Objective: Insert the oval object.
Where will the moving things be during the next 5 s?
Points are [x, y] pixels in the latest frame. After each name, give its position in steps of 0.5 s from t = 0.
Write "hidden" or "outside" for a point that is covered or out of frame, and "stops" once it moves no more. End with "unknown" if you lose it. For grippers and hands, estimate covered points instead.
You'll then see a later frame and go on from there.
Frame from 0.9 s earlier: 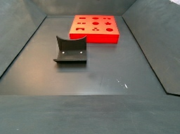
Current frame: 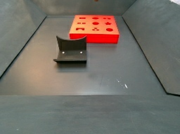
brown oval peg: [96, 1] [97, 1] [98, 1] [99, 1] [98, 1] [96, 2] [94, 6] [93, 8] [94, 8] [95, 9] [95, 9]

